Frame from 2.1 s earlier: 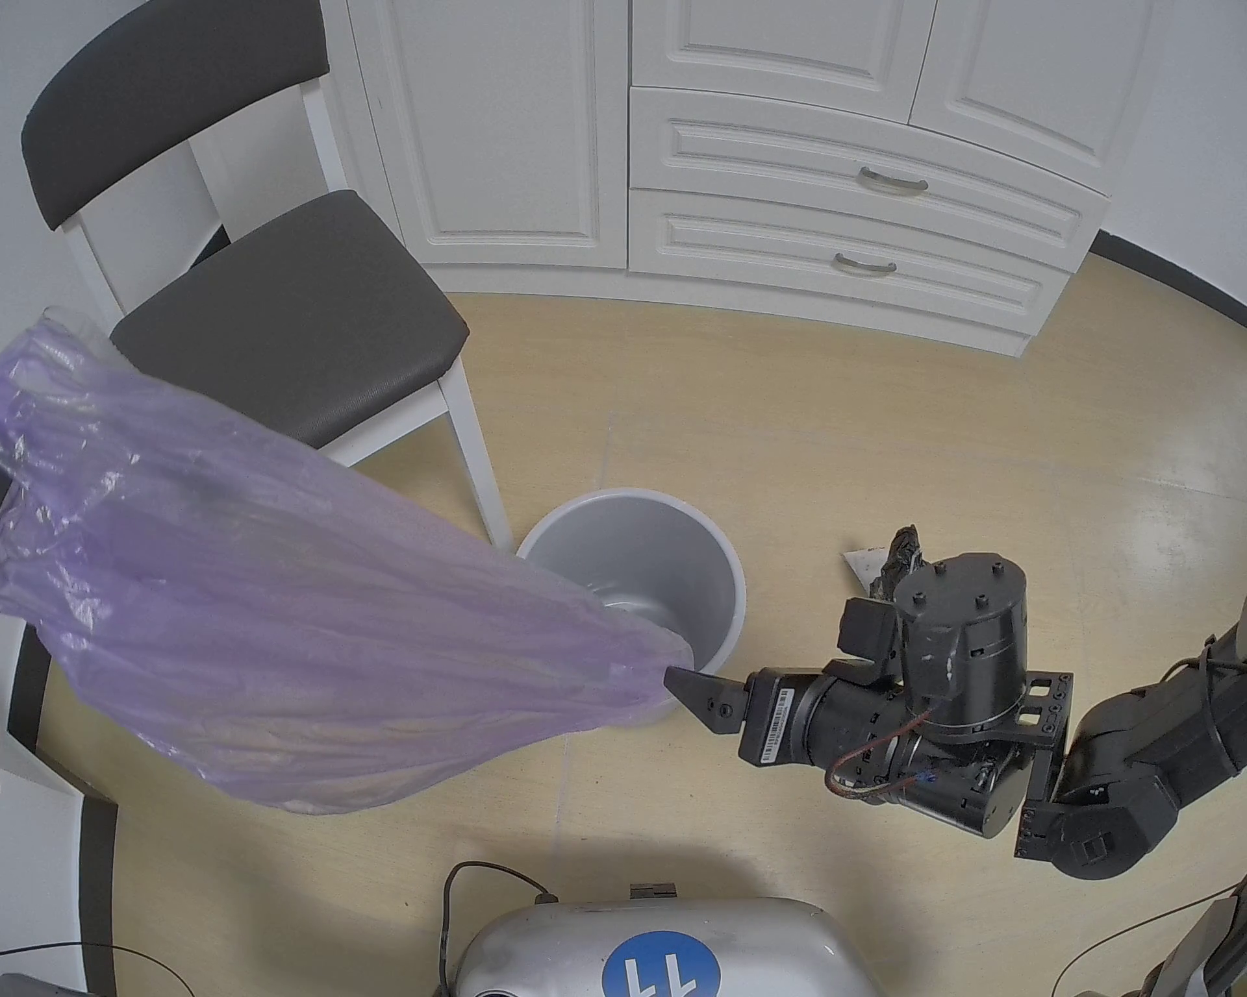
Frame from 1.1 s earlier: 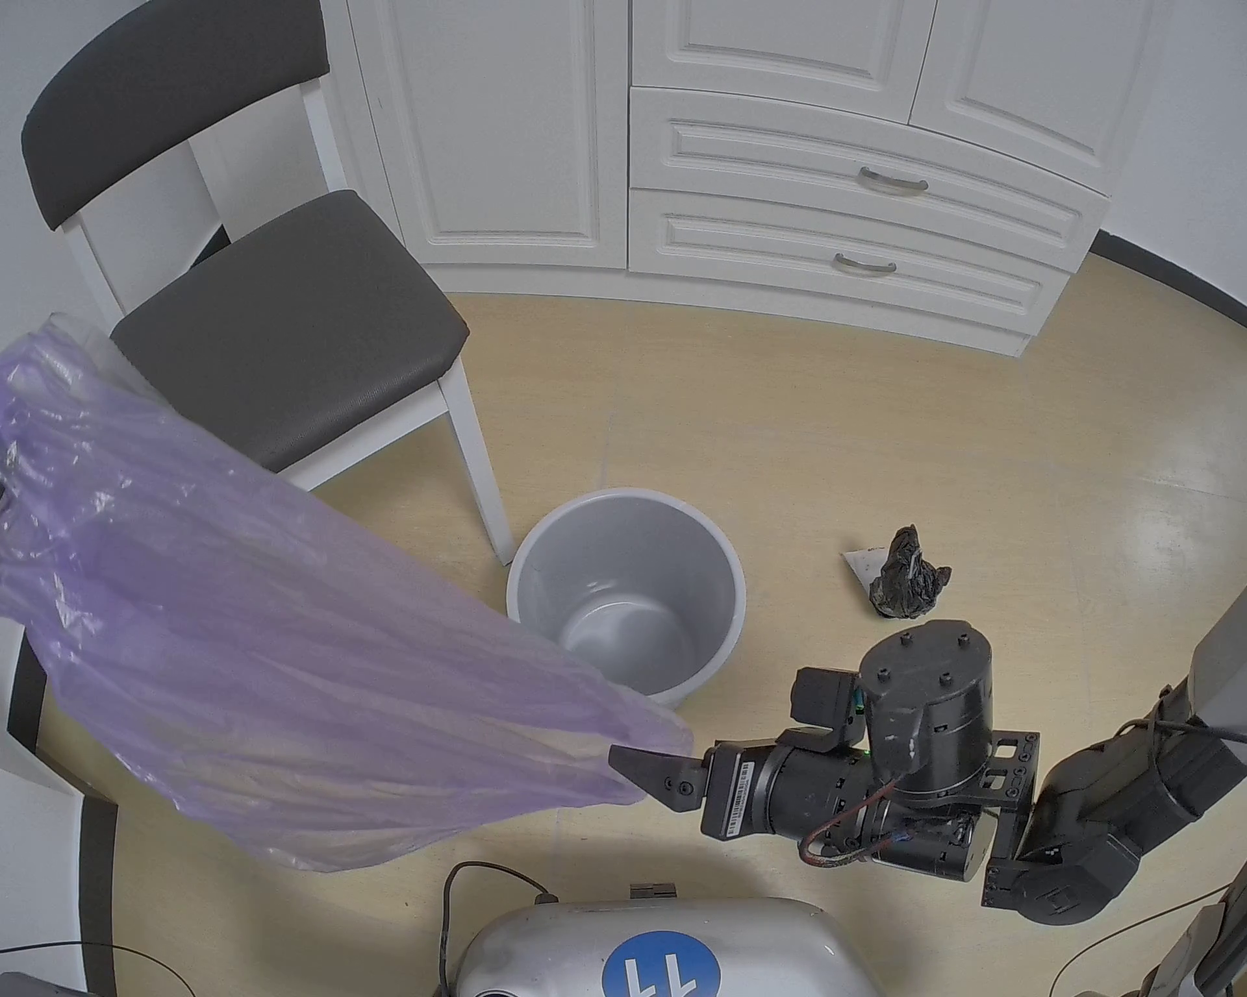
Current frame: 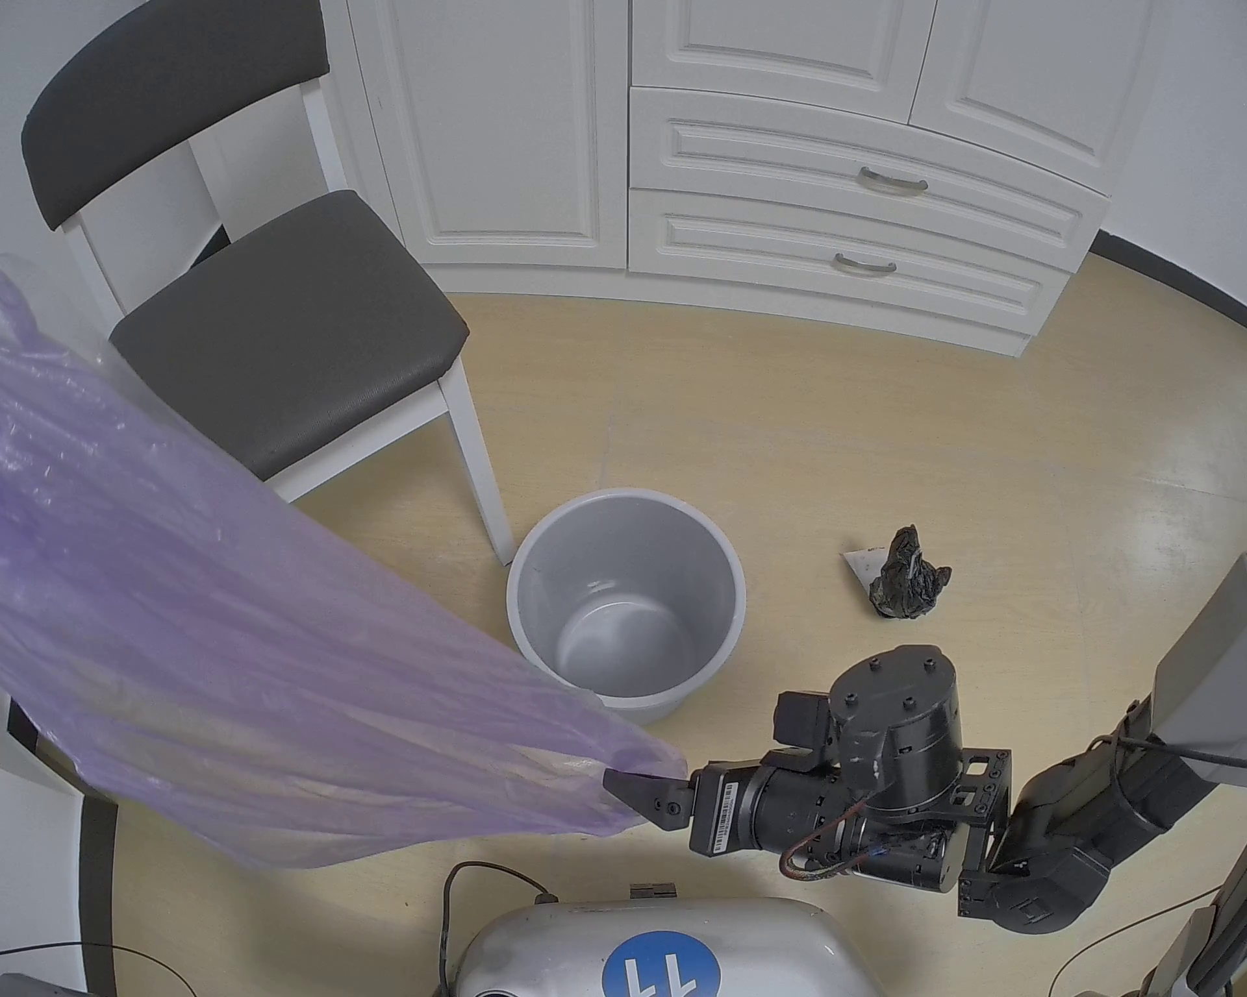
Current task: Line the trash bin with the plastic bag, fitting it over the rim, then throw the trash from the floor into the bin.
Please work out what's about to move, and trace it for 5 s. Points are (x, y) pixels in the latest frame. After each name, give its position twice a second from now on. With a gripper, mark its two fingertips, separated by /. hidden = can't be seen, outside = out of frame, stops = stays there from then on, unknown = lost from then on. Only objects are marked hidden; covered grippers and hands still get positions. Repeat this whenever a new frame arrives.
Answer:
purple plastic bag: (249, 619) (253, 611) (312, 627) (549, 697) (675, 677) (686, 650) (660, 638) stops
robot's left gripper: outside outside (29, 431)/(27, 435) (269, 640)/(274, 646) (431, 682)/(438, 686) (351, 634)/(357, 636) (315, 613)/(320, 614) (291, 611)/(296, 613) (283, 613)/(288, 614) (281, 610)/(287, 612) (341, 563)/(347, 565)
robot's right gripper: (612, 777)/(712, 768) (633, 755)/(683, 751) (695, 705)/(699, 704) (843, 605)/(848, 604) (955, 549)/(959, 548) (994, 549)/(999, 547) (1001, 594)/(1006, 591) (1009, 632)/(1013, 628) (1015, 646)/(1020, 642) (1022, 639)/(1026, 635) (998, 612)/(1003, 607)

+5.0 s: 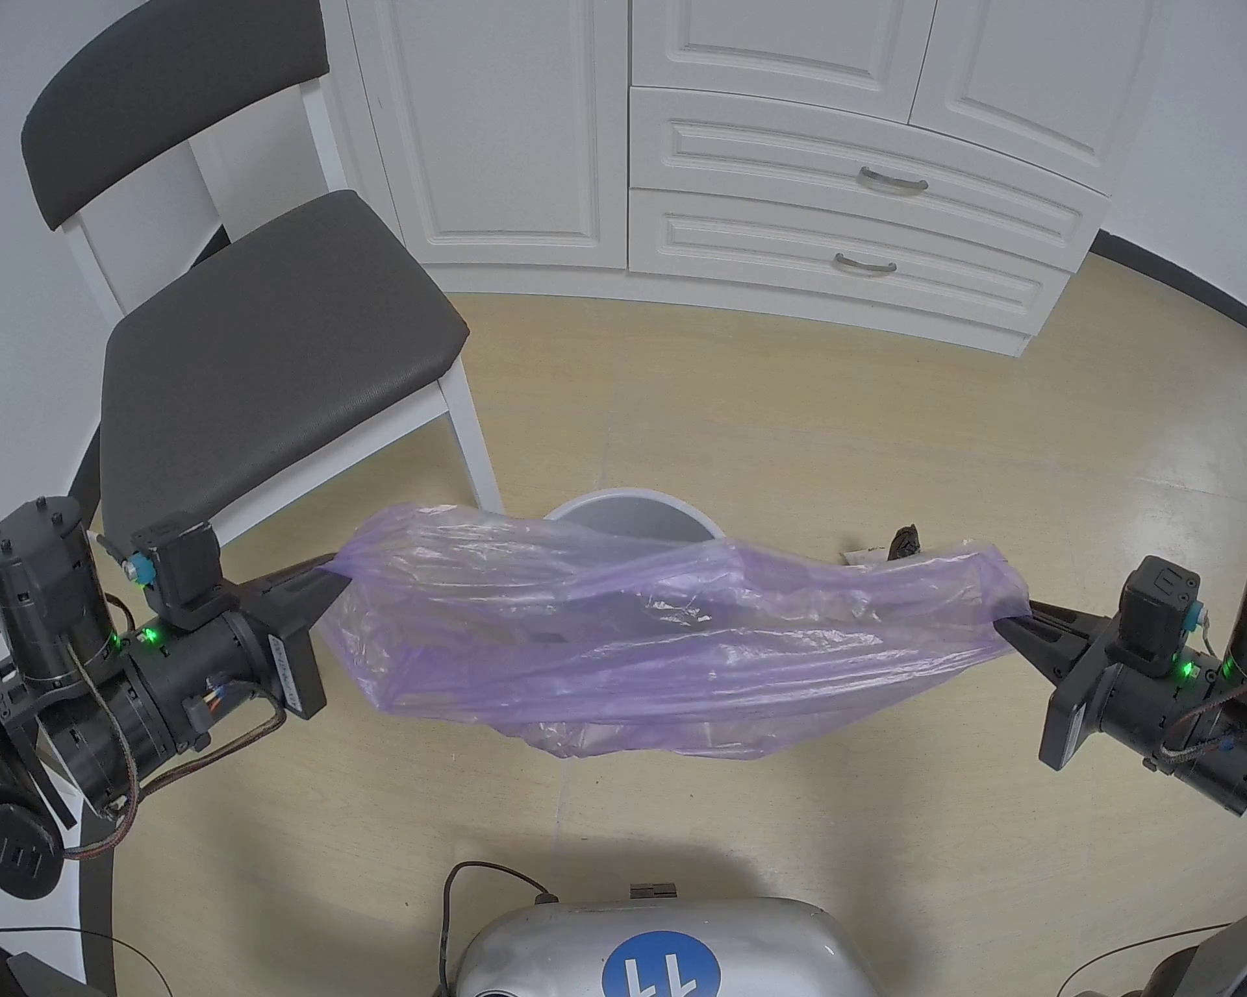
purple plastic bag: (659, 631) (654, 596) (623, 571) (647, 590) (653, 590) (701, 547) (711, 531) (665, 553) (636, 567) (627, 572) (642, 575)
robot's left gripper: (341, 563)/(347, 565) (437, 532)/(444, 536) (309, 477)/(315, 478) (297, 503)/(303, 504) (297, 495)/(304, 497) (374, 415)/(381, 416) (511, 465)/(519, 467) (550, 483)/(558, 485) (562, 502)/(569, 503) (573, 513)/(580, 513) (604, 506)/(610, 506)
robot's right gripper: (998, 612)/(1003, 607) (942, 586)/(947, 581) (976, 614)/(981, 609) (1007, 616)/(1011, 612) (1018, 596)/(1023, 592) (991, 531)/(996, 527) (852, 541)/(857, 537) (755, 535)/(761, 533) (693, 537)/(699, 536) (697, 545)/(702, 544) (758, 525)/(763, 525)

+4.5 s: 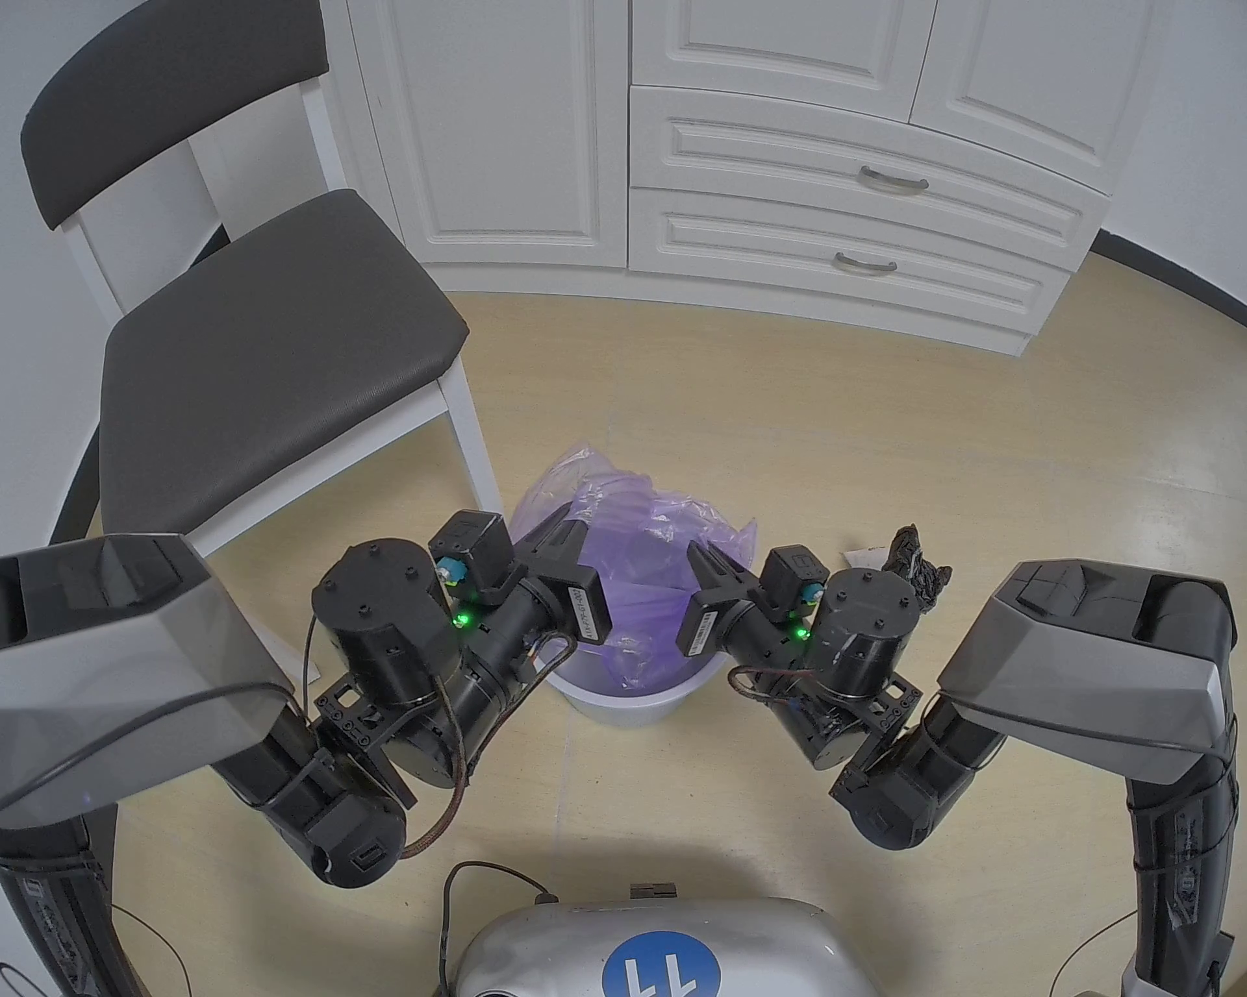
purple plastic bag: (627, 572) (642, 575) (657, 577) (659, 582) (652, 589) (646, 595) (641, 600) (639, 608) (640, 629) stops
robot's left gripper: (573, 513)/(580, 513) (604, 506)/(610, 506) (621, 533)/(627, 532) (553, 534)/(557, 533) (488, 563)/(493, 564) (421, 565)/(426, 567) (408, 564)/(413, 565) (395, 577)/(400, 579) (394, 614)/(398, 616) (407, 644)/(411, 646) (425, 628)/(429, 630)
robot's right gripper: (697, 545)/(702, 544) (758, 525)/(763, 525) (772, 522)/(777, 521) (807, 524)/(811, 523) (861, 576)/(865, 573) (889, 610)/(893, 607) (892, 617)/(896, 614) (890, 628)/(894, 625) (896, 673)/(899, 670) (892, 686)/(895, 682) (857, 669)/(861, 666)

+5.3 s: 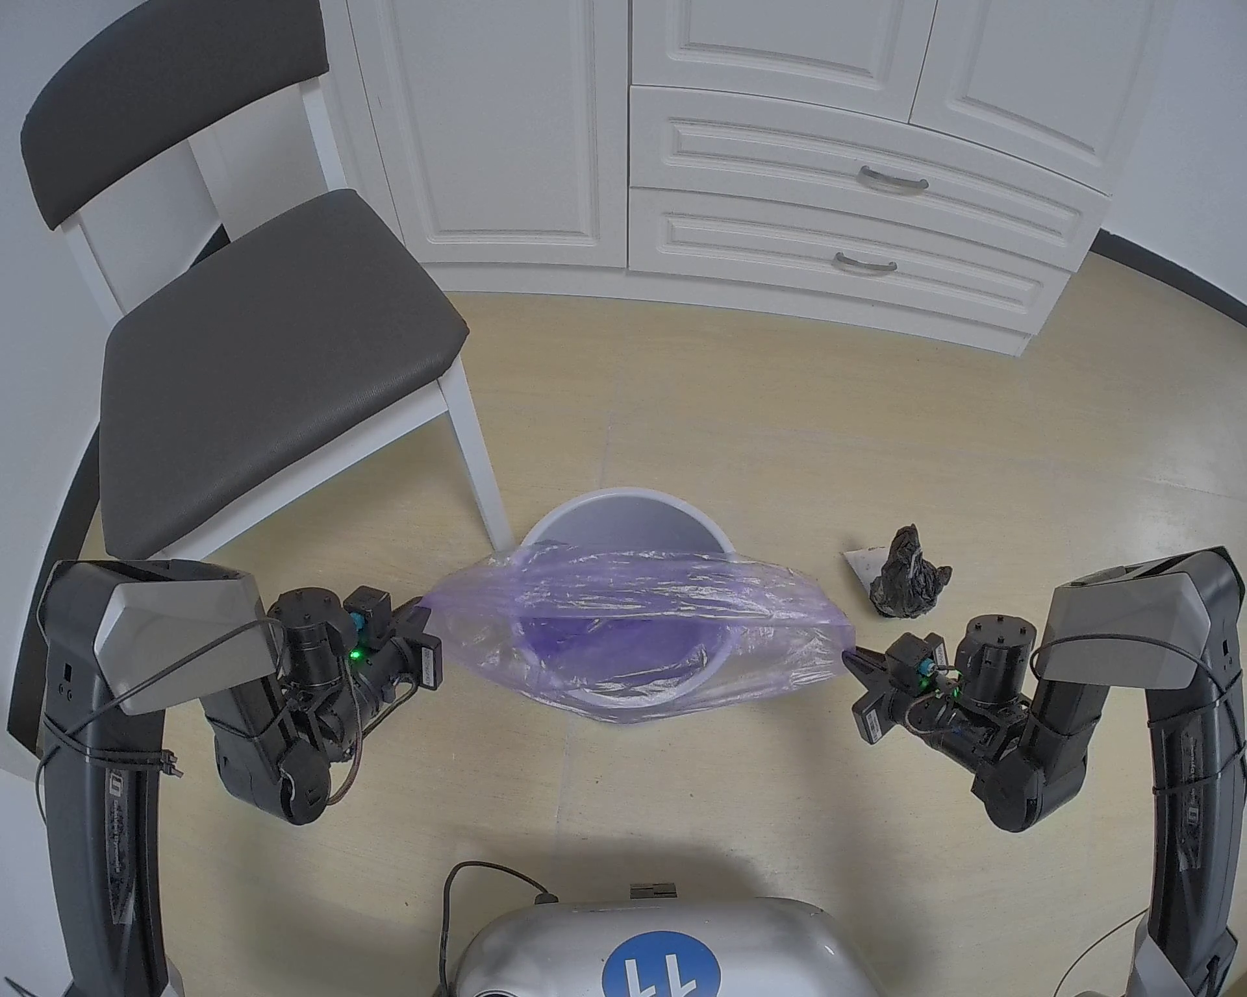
purple plastic bag: (637, 629) (637, 625) (635, 623) (634, 625) (631, 627) (631, 627) (631, 627) (632, 617) (636, 596) stops
robot's left gripper: (420, 604)/(425, 605) (428, 582)/(433, 583) (429, 577)/(433, 578) (412, 576)/(450, 584) (386, 577)/(473, 598) (394, 569)/(488, 597) (383, 541)/(481, 569) (381, 535)/(479, 562) (380, 533)/(478, 559) stops
robot's right gripper: (848, 655)/(851, 652) (822, 674)/(884, 622) (845, 694)/(883, 644) (836, 600)/(900, 577) (750, 556)/(838, 500) (638, 639)/(684, 523) (598, 653)/(636, 548) (625, 557)/(627, 552) (637, 415)/(640, 411) (644, 431)/(648, 428) (582, 443)/(663, 378)

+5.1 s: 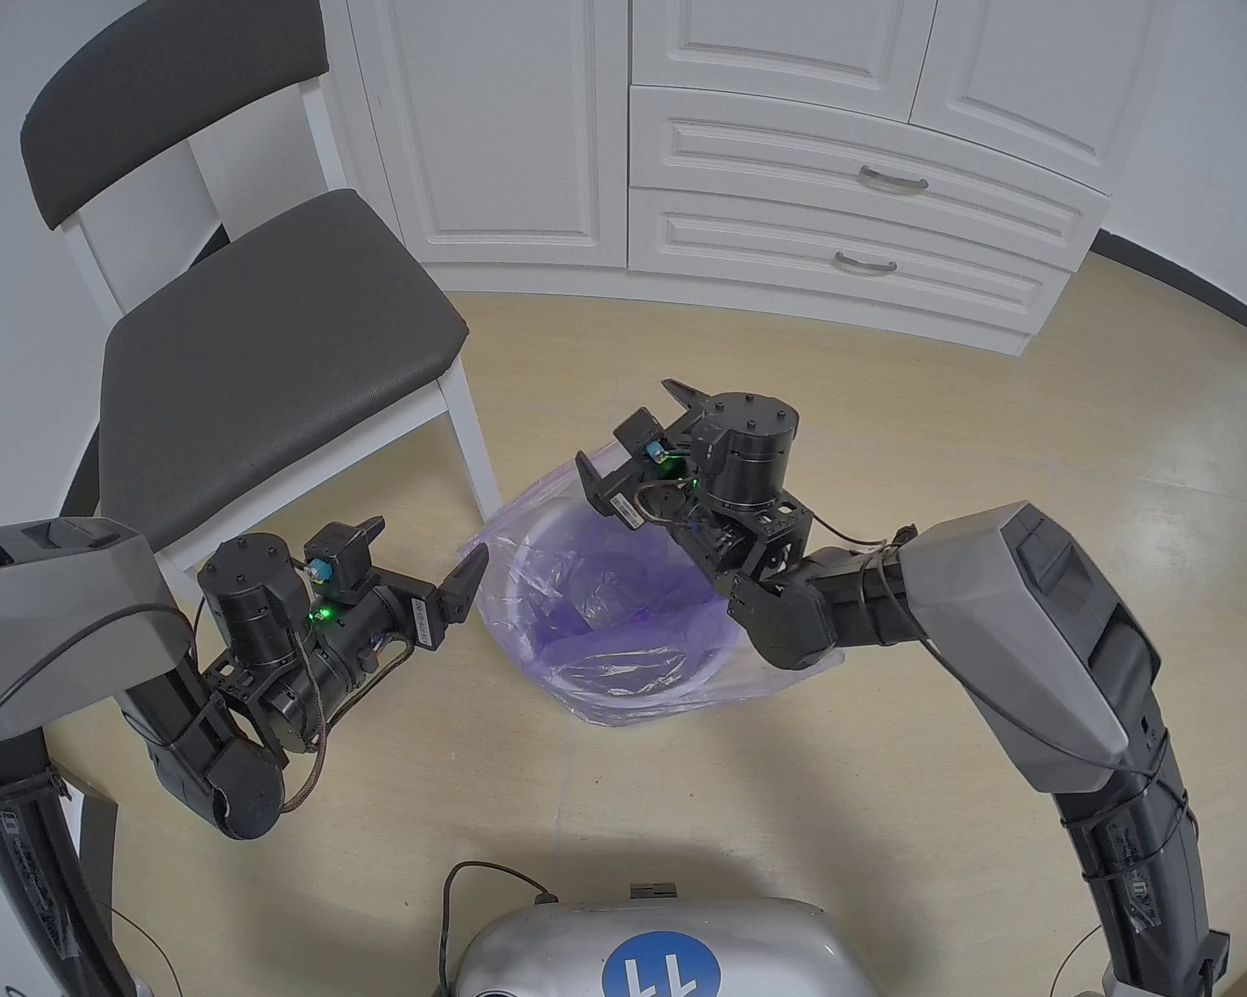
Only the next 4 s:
robot's left gripper: (379, 526)/(478, 550) (379, 528)/(478, 553) (380, 528)/(479, 555) (396, 543)/(495, 576) (409, 609)/(503, 631) (410, 596)/(505, 586) (423, 613)/(514, 601) (419, 638)/(507, 627) (417, 656)/(503, 646)
robot's right gripper: (585, 457)/(665, 389) (651, 504)/(737, 427) (747, 490)/(853, 457) (775, 581)/(874, 548) (764, 583)/(862, 573) (743, 608)/(836, 600) (751, 654)/(836, 645) (758, 673)/(841, 661) (757, 680)/(840, 667)

